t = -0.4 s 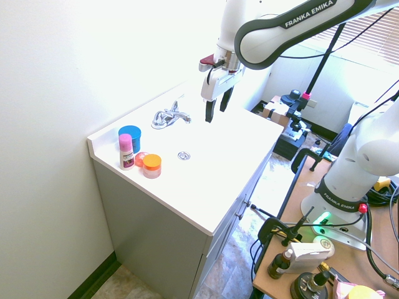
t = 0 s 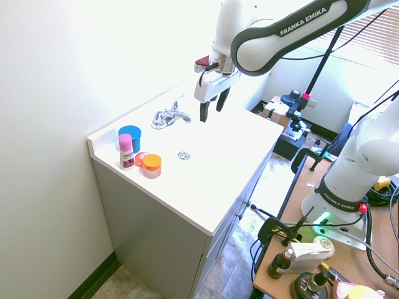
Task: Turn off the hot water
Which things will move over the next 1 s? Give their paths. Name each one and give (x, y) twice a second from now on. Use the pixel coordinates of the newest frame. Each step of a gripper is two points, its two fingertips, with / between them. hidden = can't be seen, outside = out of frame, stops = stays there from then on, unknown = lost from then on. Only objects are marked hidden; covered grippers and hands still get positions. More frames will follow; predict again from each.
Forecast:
robot gripper: (203, 121)/(218, 111) (181, 114)/(200, 102) (173, 116)/(191, 105)

